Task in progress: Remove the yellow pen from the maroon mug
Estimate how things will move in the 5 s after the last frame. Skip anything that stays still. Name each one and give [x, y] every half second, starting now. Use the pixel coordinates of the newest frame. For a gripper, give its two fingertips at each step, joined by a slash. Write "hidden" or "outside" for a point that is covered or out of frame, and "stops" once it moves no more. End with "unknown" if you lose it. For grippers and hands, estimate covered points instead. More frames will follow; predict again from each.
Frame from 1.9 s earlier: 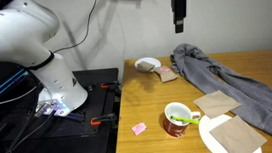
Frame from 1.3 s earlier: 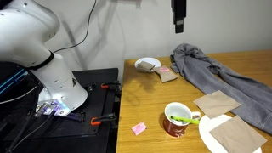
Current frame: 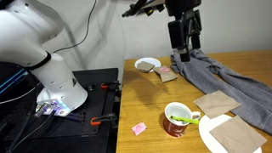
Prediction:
yellow highlighter pen: [184, 119] [184, 119] [184, 119] [184, 119] [184, 119] [184, 119] [184, 119] [188, 114] [192, 109] [192, 103] [179, 92]
gripper: [188, 61]/[197, 49] [188, 83]/[201, 69] [189, 104]/[204, 90] [193, 117]/[207, 102] [192, 122]/[206, 108] [189, 126]/[203, 113] [192, 127]/[199, 120] [195, 125]/[197, 123] [199, 121]/[201, 119] [210, 104]/[212, 101] [199, 90]/[201, 88]

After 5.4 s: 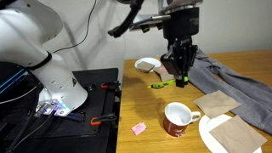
yellow highlighter pen: [168, 83] [152, 86] [142, 93] [140, 100] [141, 107] [142, 116] [142, 121] [145, 124] [149, 129] [151, 129] [153, 129]
gripper: [182, 86]/[184, 84] [163, 90]/[166, 88] [145, 105]/[149, 103] [138, 111]/[142, 110] [144, 118]/[148, 116] [139, 130]/[143, 129] [135, 136]/[139, 135] [142, 134]/[145, 133] [146, 133]/[153, 132] [145, 131]/[167, 126] [149, 120]/[175, 111]

